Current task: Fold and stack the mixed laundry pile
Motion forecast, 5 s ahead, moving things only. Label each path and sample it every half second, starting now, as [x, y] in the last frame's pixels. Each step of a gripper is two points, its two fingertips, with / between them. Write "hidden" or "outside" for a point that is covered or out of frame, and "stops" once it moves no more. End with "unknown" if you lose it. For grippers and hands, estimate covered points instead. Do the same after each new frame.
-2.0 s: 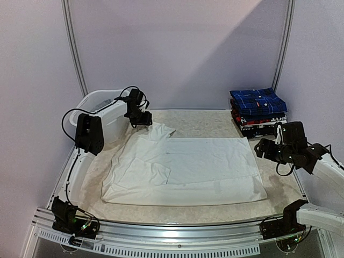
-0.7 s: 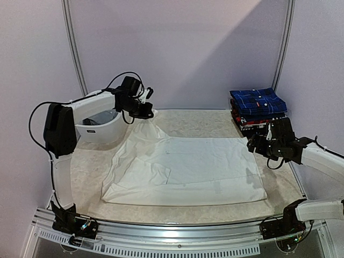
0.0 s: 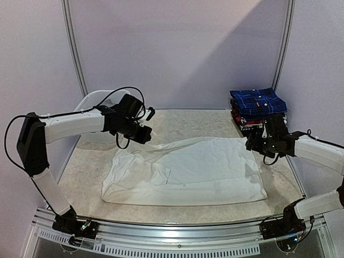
white t-shirt: [184, 173] [184, 174] [185, 177] [185, 179] [184, 179] [183, 173] [182, 170] [182, 175] [183, 178] stops
robot's left gripper: [150, 139]/[150, 139] [149, 142]/[149, 142] [134, 162]/[134, 162] [134, 162]/[134, 162] [137, 147]/[137, 147] [137, 114]/[137, 114] [133, 124]/[133, 124] [133, 140]/[133, 140] [128, 144]/[128, 144] [128, 147]/[128, 147] [124, 156]/[124, 156]
robot's right gripper: [247, 143]/[262, 149] [237, 136]/[251, 142] [235, 137]/[249, 143] [240, 145]/[248, 149] [246, 144]/[246, 144] [243, 132]/[243, 132] [243, 135]/[243, 135] [246, 145]/[246, 146] [249, 154]/[249, 154] [250, 157]/[250, 157] [250, 161]/[251, 162]

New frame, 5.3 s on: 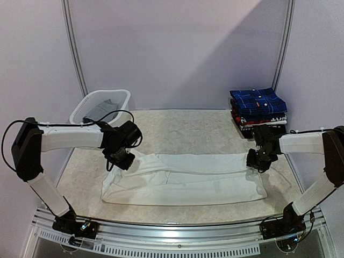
robot's left gripper: [122, 163]/[126, 166] [114, 154]/[124, 156] [121, 156]/[130, 157] [126, 158]/[127, 158] [117, 163]/[118, 163] [103, 155]/[116, 155] [129, 156]/[138, 159] [132, 159]/[139, 162] [134, 160]/[139, 162] [138, 162]/[138, 162] [139, 165]/[139, 165]
robot's right gripper: [248, 164]/[255, 166] [247, 149]/[260, 154] [228, 150]/[240, 153] [226, 154]/[236, 156] [230, 157]/[241, 159] [230, 156]/[241, 159] [230, 152]/[241, 155] stops

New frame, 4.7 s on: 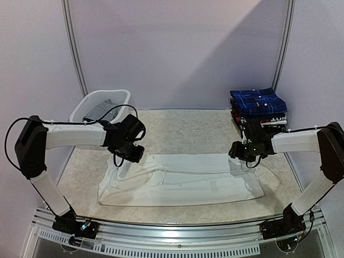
white t-shirt: [180, 180] [180, 180] [180, 180] [180, 180] [180, 180] [183, 182] [185, 184] [187, 183] [187, 178] [185, 168] [183, 164]
robot's left gripper: [137, 158]/[138, 158] [138, 175]/[138, 175] [147, 189]/[155, 193] [133, 167]/[139, 169] [140, 175]/[144, 176] [152, 189]/[156, 191] [146, 186]/[150, 188] [143, 191]/[146, 193] [145, 177]/[148, 179] [150, 147]/[153, 148] [152, 139]/[155, 140]
robot's right gripper: [230, 153]/[240, 156] [230, 152]/[241, 155] [233, 154]/[244, 157] [229, 153]/[240, 155] [225, 153]/[235, 155] [224, 153]/[235, 156] [225, 150]/[237, 151] [227, 161]/[239, 162] [227, 166]/[239, 166] [218, 162]/[229, 163] [196, 175]/[206, 177]

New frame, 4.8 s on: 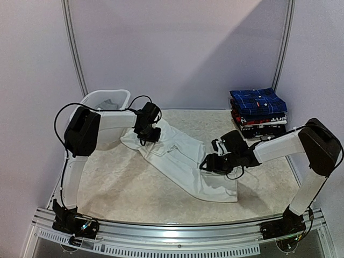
white t-shirt: [183, 162] [183, 166] [185, 166] [187, 166] [189, 165] [182, 165] [177, 166] stops
robot's left gripper: [152, 140]/[155, 140] [146, 143]/[150, 144] [131, 146]/[140, 148] [135, 150]/[141, 150] [150, 136]/[150, 136] [158, 127]/[158, 127] [151, 129]/[158, 129] [141, 122]/[158, 123] [141, 139]/[159, 144] [138, 153]/[156, 159] [137, 155]/[154, 161]
robot's right gripper: [200, 169]/[211, 171] [205, 176]/[218, 175] [206, 166]/[224, 162] [218, 169]/[230, 167] [218, 174]/[229, 173] [194, 195]/[205, 195] [201, 199]/[220, 195] [207, 177]/[227, 172] [200, 134]/[217, 136] [194, 126]/[207, 130] [191, 129]/[199, 132]

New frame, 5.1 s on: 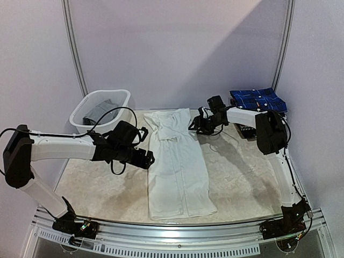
white t-shirt: [177, 166] [177, 166] [180, 165] [183, 164] [184, 164] [184, 164] [184, 164] [184, 164] [183, 166] [182, 163] [182, 156]
robot's left gripper: [137, 155]/[154, 161] [137, 157]/[154, 163] [139, 161]/[155, 167] [141, 180]/[155, 186] [144, 197]/[156, 204] [154, 206]/[164, 212] [156, 209]/[163, 213] [157, 211]/[160, 212] [159, 219]/[159, 219] [154, 207]/[154, 207] [153, 187]/[153, 187]
robot's right gripper: [189, 129]/[197, 132] [194, 132]/[195, 132] [205, 132]/[205, 132] [203, 131]/[209, 135] [204, 145]/[214, 147] [214, 172]/[225, 174] [220, 202]/[230, 203] [217, 208]/[220, 208] [221, 211]/[221, 211] [220, 196]/[220, 196] [217, 177]/[217, 177]

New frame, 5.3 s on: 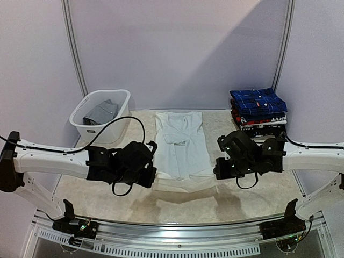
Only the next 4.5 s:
white t-shirt: [182, 153] [182, 150] [182, 148] stops
robot's left gripper: [154, 174]/[154, 174] [151, 159]/[152, 159] [152, 148]/[152, 148] [155, 143]/[155, 143] [155, 144]/[156, 144] [147, 142]/[159, 144] [147, 133]/[159, 135] [159, 148]/[168, 150] [161, 142]/[169, 143] [161, 142]/[170, 143]
robot's right gripper: [214, 171]/[215, 171] [213, 156]/[213, 156] [210, 143]/[211, 143] [209, 139]/[209, 139] [207, 140]/[207, 140] [202, 137]/[210, 137] [196, 132]/[208, 132] [182, 150]/[190, 149] [191, 158]/[200, 157] [199, 171]/[207, 171]

